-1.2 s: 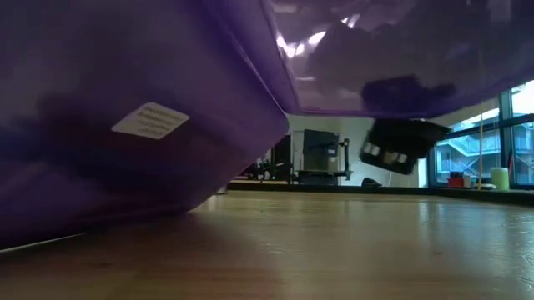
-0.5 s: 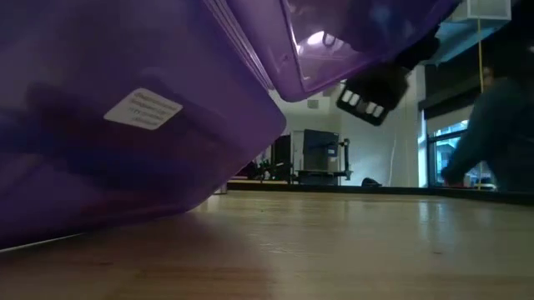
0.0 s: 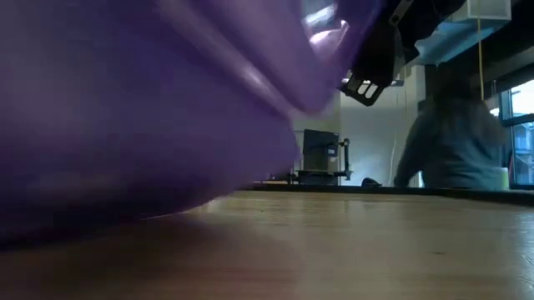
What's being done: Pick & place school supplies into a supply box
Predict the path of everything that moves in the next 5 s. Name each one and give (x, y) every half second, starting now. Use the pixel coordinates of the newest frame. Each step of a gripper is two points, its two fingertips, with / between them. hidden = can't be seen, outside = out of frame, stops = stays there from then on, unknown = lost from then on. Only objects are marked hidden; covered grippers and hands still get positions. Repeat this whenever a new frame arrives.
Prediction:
purple plastic supply box: (150, 102) (165, 148) (166, 168) (163, 170) (188, 174) (229, 178) (235, 181) (230, 181) (237, 182) (255, 183) (263, 184)
robot's left gripper: (166, 177)/(162, 171) (177, 159)/(172, 151) (111, 148)/(106, 140) (40, 180)/(32, 168) (85, 186)/(79, 170) (129, 192)/(125, 182) (131, 191)/(126, 180) (88, 174)/(74, 157) (82, 196)/(65, 181) (95, 202)/(78, 186) (61, 50)/(25, 10)
robot's right gripper: outside/(386, 17) outside/(339, 20) outside/(303, 31) outside/(278, 54) (312, 17)/(277, 82) (292, 70)/(274, 96) (292, 34)/(285, 76) (243, 99)/(251, 125) (258, 169)/(269, 168) (273, 174)/(272, 166) (326, 16)/(308, 47)

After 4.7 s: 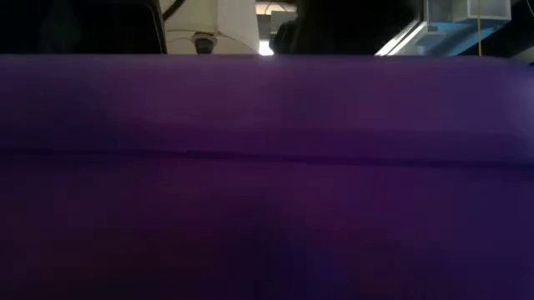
robot's left gripper: (81, 180)/(61, 159) outside outside (115, 17)/(101, 5) (128, 32)/(118, 23) (126, 43)/(117, 34) (131, 58)/(123, 50) (145, 70)/(141, 64) (149, 89)/(147, 85) stops
robot's right gripper: (272, 128)/(265, 132) outside/(355, 14) outside/(412, 28) (480, 18)/(425, 60) (477, 38)/(429, 72) (491, 23)/(438, 61) (488, 26)/(436, 61) (445, 48)/(417, 76) stops

